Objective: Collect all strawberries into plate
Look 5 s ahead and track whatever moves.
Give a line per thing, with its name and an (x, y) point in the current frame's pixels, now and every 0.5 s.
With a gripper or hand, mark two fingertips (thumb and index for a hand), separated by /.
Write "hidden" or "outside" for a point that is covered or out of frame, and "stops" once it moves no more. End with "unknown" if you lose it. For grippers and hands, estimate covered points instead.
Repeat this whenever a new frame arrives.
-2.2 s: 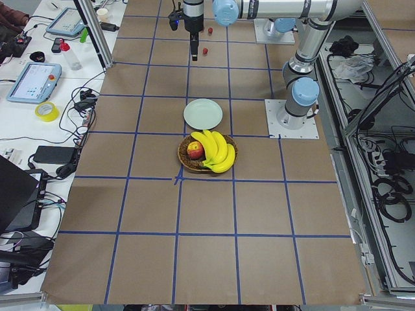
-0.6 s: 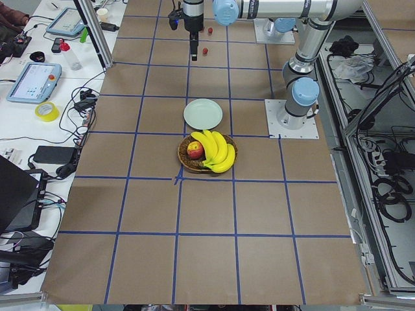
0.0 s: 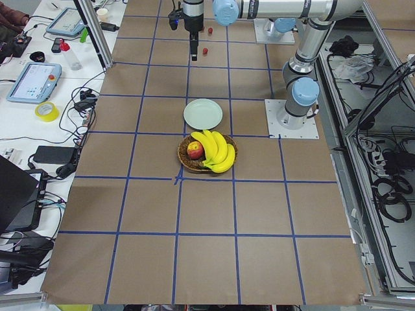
red strawberry: (205, 51) (205, 51) (205, 51) (205, 51) (205, 51) (205, 51) (205, 51) (205, 51) (205, 51) (205, 58) (204, 65)
robot's right gripper: outside outside outside outside (194, 12)/(197, 3) (202, 39)/(203, 30) (206, 52)/(207, 43) (204, 56)/(205, 48) (203, 56)/(204, 51) (201, 55)/(202, 52) (199, 65)/(201, 62)

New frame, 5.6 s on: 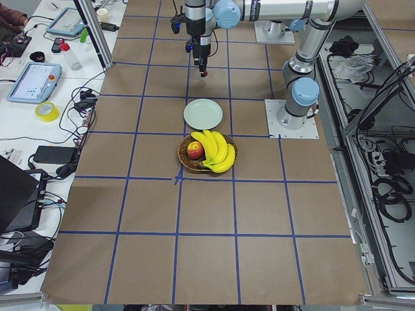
robot's right gripper: (202, 77)/(203, 74) (203, 72)/(205, 64) (200, 45)/(202, 36) (204, 31)/(206, 22) (208, 33)/(211, 24) (209, 36)/(211, 28) (212, 36)/(213, 32) (209, 34)/(210, 30) (203, 43)/(205, 40) (202, 51)/(204, 48) (203, 55)/(205, 51)

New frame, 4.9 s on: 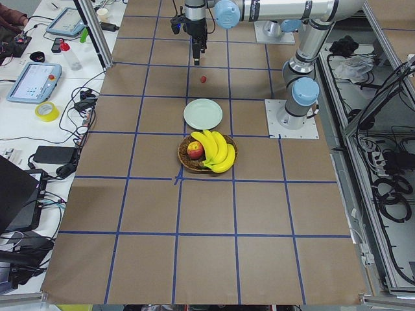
robot's right gripper: (203, 54)/(205, 50) (204, 56)/(206, 52) (204, 56)/(206, 53) (204, 64)/(206, 60) (202, 74)/(205, 69) (200, 70)/(204, 61) (197, 49)/(200, 40) (198, 33)/(200, 25) (200, 28)/(201, 20) (203, 34)/(204, 27) (203, 32)/(203, 29)

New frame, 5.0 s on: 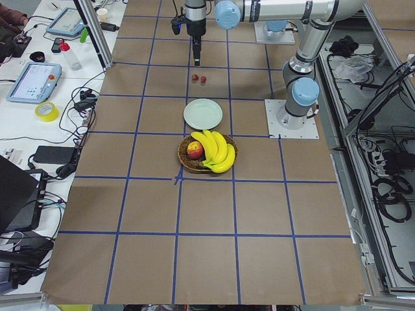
robot's left gripper: (198, 66)/(197, 56) (197, 66)/(197, 56) (197, 66)/(197, 56) (197, 66)/(197, 56) (197, 66)/(197, 56) (198, 67)/(197, 56) (197, 67)/(197, 56) (197, 67)/(197, 56) (193, 70)/(193, 58) (194, 72)/(194, 59) (199, 76)/(201, 63)
robot's right gripper: (203, 32)/(203, 29) (201, 32)/(201, 29) (198, 38)/(199, 35) (201, 56)/(203, 53) (203, 71)/(204, 68) (203, 74)/(204, 71) (198, 72)/(201, 67) (194, 48)/(197, 42) (194, 11)/(196, 5) outside outside

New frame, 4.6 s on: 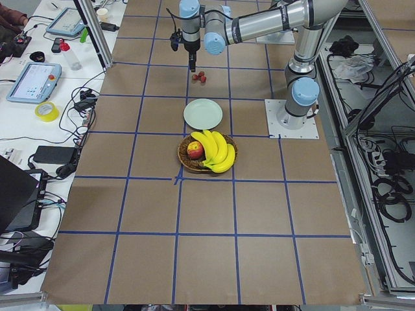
red strawberry: (203, 79) (203, 79) (203, 79) (203, 79) (203, 79) (202, 79) (198, 84) (193, 92) (188, 99) hidden hidden
human hand: (27, 19)/(26, 24) (27, 19)/(26, 24) (27, 19)/(26, 24) (27, 15)/(27, 20) (27, 10)/(29, 16) outside outside outside outside outside outside
robot's left gripper: (194, 72)/(194, 59) (200, 77)/(202, 64) (200, 82)/(202, 70) (199, 86)/(203, 74) (201, 85)/(206, 73) (203, 82)/(205, 77) (199, 77)/(200, 73) (191, 79)/(192, 75) (190, 104)/(190, 100) (200, 122)/(199, 118) (201, 123)/(200, 119)

